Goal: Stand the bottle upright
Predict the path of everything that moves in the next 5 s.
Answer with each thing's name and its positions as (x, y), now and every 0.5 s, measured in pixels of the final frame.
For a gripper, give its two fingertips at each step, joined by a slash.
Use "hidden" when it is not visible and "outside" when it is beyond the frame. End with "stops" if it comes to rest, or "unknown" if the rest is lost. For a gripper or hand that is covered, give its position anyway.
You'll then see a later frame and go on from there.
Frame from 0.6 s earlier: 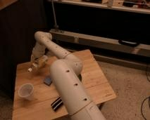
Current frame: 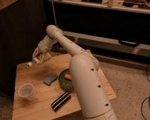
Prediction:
clear plastic bottle with white cap: (40, 60) (40, 62) (39, 65) (41, 66) (43, 67) (46, 67) (49, 67) (50, 66) (50, 65) (50, 65) (52, 65)
robot's right gripper: (35, 59)/(34, 59) (35, 62)/(34, 61) (35, 63)/(35, 62) (37, 64)/(37, 63) (41, 64)/(40, 64) (44, 64)/(43, 63) (48, 64)/(48, 64) (48, 63)/(49, 62) (49, 62)/(49, 61) (49, 61)/(50, 60) (51, 62)/(51, 61)

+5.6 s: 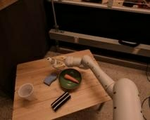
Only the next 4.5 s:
clear plastic bottle with white cap: (56, 64) (58, 62) (54, 62) (54, 62) (54, 62) (56, 63) (58, 63) (59, 63) stops
robot's right gripper: (55, 61)/(55, 60) (57, 59)/(57, 58) (54, 58)/(54, 57) (54, 58)/(54, 57) (55, 59)/(55, 59) (57, 60)/(57, 60) (59, 60)/(59, 60) (60, 60)/(60, 59) (59, 63)/(60, 55) (61, 67)/(62, 55)

